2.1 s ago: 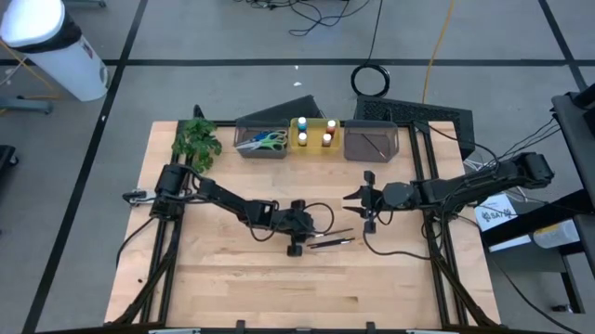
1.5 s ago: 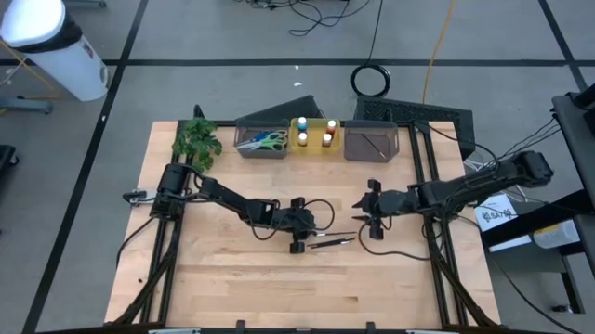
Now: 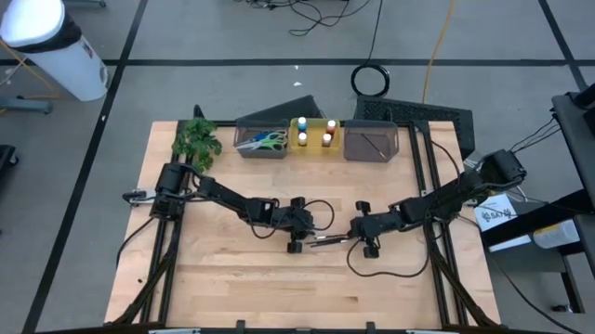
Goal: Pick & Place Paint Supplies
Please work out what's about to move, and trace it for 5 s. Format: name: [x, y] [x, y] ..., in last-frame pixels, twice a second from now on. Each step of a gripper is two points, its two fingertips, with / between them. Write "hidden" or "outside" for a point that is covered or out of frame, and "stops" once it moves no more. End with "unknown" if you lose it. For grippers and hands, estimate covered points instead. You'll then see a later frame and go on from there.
thin dark paintbrush: [337, 237] [351, 189] [366, 148] [370, 139] [369, 137] stops
robot's left gripper: [312, 227]/[311, 234] [317, 212]/[316, 220] [317, 213]/[316, 220] [316, 213]/[316, 221] [316, 223]/[315, 230] [311, 234]/[311, 241] [313, 237]/[313, 244] [312, 234]/[312, 241] [311, 227]/[311, 234] stops
robot's right gripper: [347, 236]/[347, 235] [355, 196]/[355, 196] [378, 146]/[378, 146] [378, 143]/[382, 140] [359, 165]/[362, 160] [344, 185]/[344, 178] [343, 189]/[343, 182] [343, 188]/[343, 182] [350, 215]/[350, 208] [350, 232]/[350, 225] [348, 233]/[348, 227]

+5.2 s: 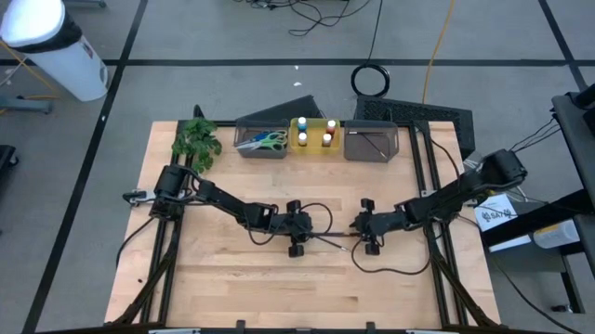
thin dark paintbrush: [324, 234] [324, 234] [324, 234] [324, 234] [324, 234] [324, 234] [323, 234] [322, 235] [322, 234] [322, 227] [322, 221]
robot's left gripper: [311, 227]/[311, 233] [311, 227]/[311, 234] [311, 227]/[311, 234] [311, 227]/[311, 234] [311, 227]/[311, 234] [311, 227]/[311, 234] [311, 227]/[311, 234] [311, 227]/[311, 234] [310, 225]/[311, 231] [308, 219]/[310, 225] [306, 211]/[308, 217]

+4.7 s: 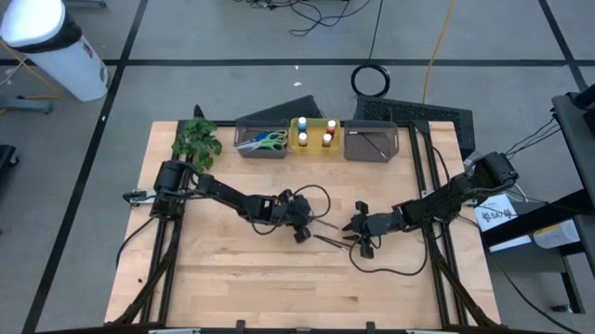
robot's right gripper: [342, 238]/[341, 232] [341, 230]/[341, 224] [342, 229]/[343, 222] [341, 227]/[342, 220] [341, 227]/[341, 220] [340, 228]/[341, 222] [339, 239]/[338, 232] [342, 227]/[342, 227] [339, 222]/[339, 222] stops

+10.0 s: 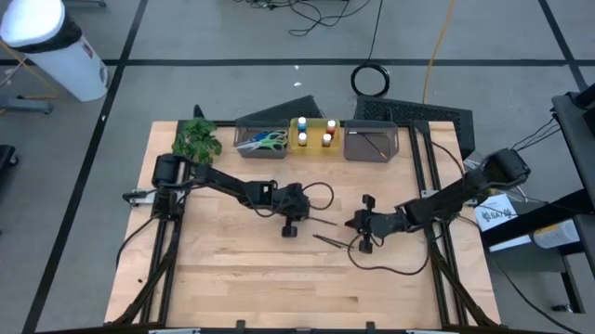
thin dark paintbrush: [319, 220] [318, 223] [315, 226] [316, 226] [316, 226] [323, 220] [334, 202] [346, 181] [356, 160] [367, 140] [369, 135]
robot's right gripper: [344, 225]/[344, 225] [355, 217]/[355, 217] [339, 227]/[340, 217] [332, 235]/[333, 226] [339, 227]/[339, 227] [331, 221]/[331, 221] [340, 206]/[340, 206] [353, 164]/[353, 164] [373, 140]/[373, 140] [354, 153]/[354, 152] [355, 229]/[350, 220]

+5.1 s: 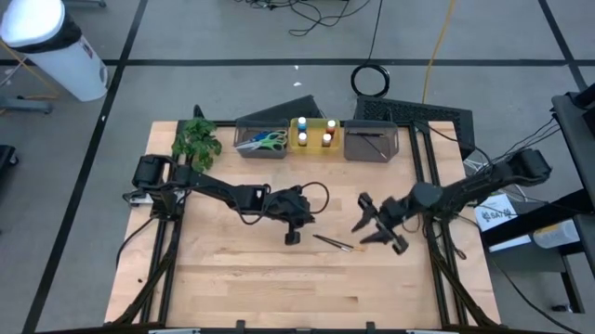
fan-tipped paintbrush: [338, 242] [338, 242] [338, 242] [342, 235] [349, 222] [369, 186] [384, 156] [377, 146] [372, 136] stops
robot's left gripper: [315, 219]/[315, 221] [315, 220]/[315, 225] [314, 222]/[314, 227] [314, 226]/[314, 231] [314, 226]/[314, 230] [314, 226]/[314, 231] [314, 226]/[314, 231] [314, 226]/[314, 231] [313, 230]/[313, 234] [313, 242]/[312, 246] [314, 239]/[313, 244]
robot's right gripper: [360, 239]/[353, 230] [361, 258]/[360, 249] [362, 258]/[362, 250] [369, 248]/[369, 248] [361, 232]/[361, 232] [366, 195]/[366, 195] [387, 156]/[387, 156] [384, 149]/[384, 148] [367, 162]/[372, 155] [353, 211]/[353, 204] [346, 253]/[346, 252]

